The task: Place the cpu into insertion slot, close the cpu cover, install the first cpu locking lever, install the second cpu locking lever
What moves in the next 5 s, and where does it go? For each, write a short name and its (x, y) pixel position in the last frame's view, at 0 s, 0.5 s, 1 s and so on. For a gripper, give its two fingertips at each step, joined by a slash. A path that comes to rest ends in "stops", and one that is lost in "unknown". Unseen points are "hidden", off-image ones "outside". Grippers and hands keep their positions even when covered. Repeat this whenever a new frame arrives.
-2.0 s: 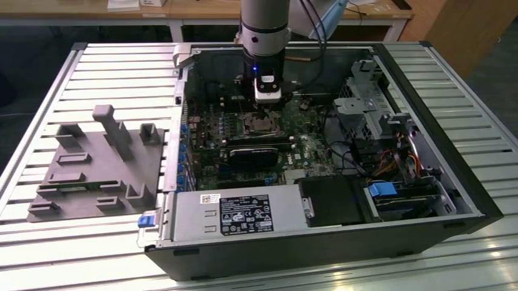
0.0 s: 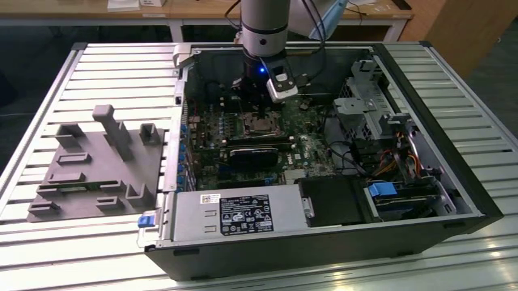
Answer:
gripper: (263, 116)/(263, 116) (263, 117)/(263, 117) (263, 118)/(263, 118) (262, 120)/(262, 120) (259, 120)/(259, 120) (255, 120)/(255, 120) (253, 121)/(253, 121) (252, 122)/(252, 122) stops

